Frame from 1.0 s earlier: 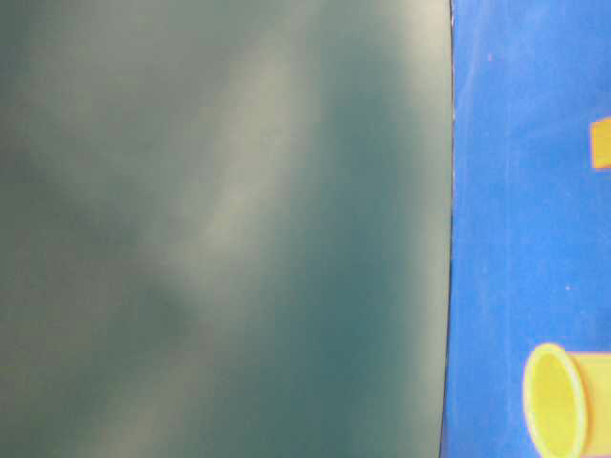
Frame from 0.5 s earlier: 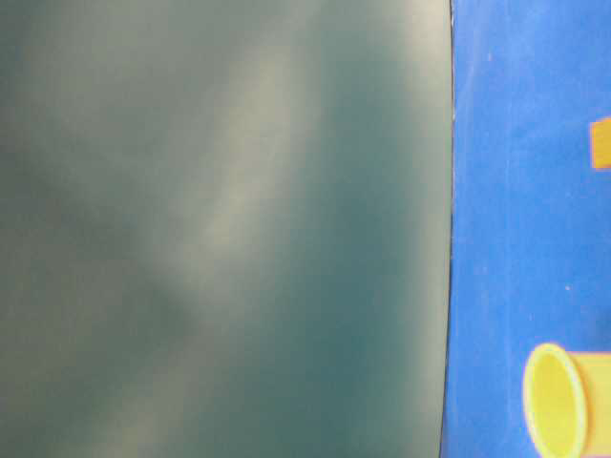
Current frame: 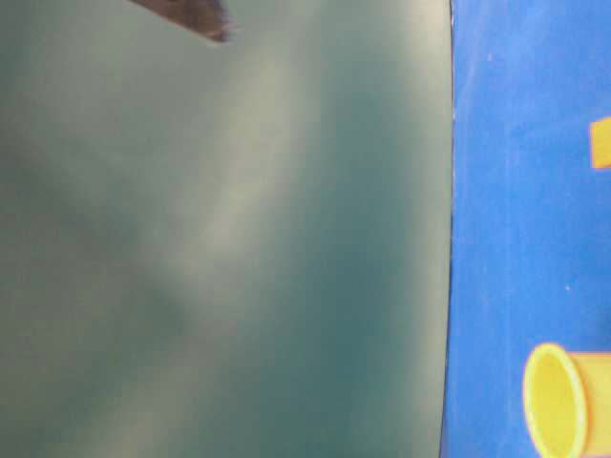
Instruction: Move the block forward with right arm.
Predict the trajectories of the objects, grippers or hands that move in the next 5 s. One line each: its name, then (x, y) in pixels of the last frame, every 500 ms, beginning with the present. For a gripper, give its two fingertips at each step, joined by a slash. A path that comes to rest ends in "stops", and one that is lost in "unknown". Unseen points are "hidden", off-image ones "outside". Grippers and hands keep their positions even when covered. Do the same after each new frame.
orange block: (602, 143) (602, 143) (602, 143) (602, 143) (602, 151) (602, 161) (603, 167) (600, 161) (549, 124) (408, 103) (322, 91)
black robot gripper: (230, 33)/(221, 40) (314, 59)/(302, 68) (447, 79)/(421, 96) (581, 99)/(540, 124) (609, 118)/(573, 144) (609, 137)/(581, 162) (609, 154)/(590, 179) (607, 155)/(588, 175) (563, 126)/(523, 143) (415, 105)/(385, 124) (324, 92)/(300, 113)

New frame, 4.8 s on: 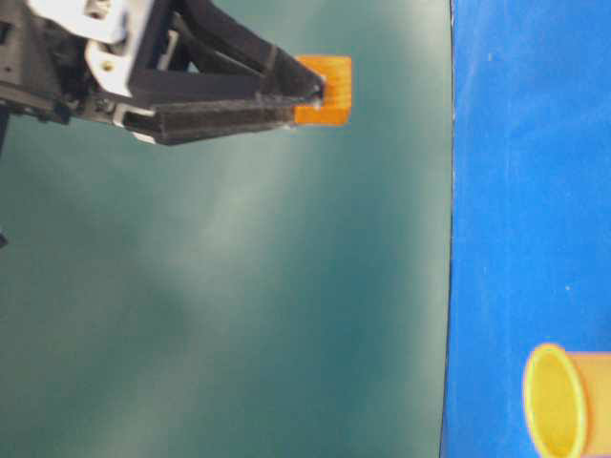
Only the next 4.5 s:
orange block: (322, 91) hidden hidden hidden hidden hidden hidden hidden hidden (186, 14)
black robot gripper: (324, 92)/(300, 113) outside outside outside outside outside outside outside outside (196, 0)/(167, 46)

